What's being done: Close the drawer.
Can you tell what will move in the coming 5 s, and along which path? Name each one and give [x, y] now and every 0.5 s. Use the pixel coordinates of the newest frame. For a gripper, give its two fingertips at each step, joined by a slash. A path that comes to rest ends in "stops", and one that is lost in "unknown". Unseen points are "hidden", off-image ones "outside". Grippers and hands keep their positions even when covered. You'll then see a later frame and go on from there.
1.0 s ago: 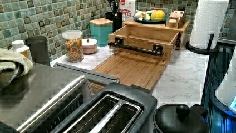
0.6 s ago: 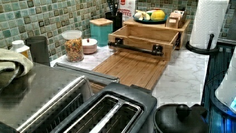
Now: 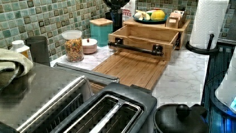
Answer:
wooden drawer with black handle: [144, 42] [144, 42] [144, 42] [144, 42] [144, 42] [148, 38] [153, 34] [154, 32] stops
black robot gripper: [115, 28]/[117, 28] [111, 38]/[113, 37] [112, 52]/[114, 51] [121, 60]/[123, 59] [127, 55]/[129, 54] [133, 49]/[135, 49] [139, 44]/[140, 44] [141, 41]/[143, 41] stops

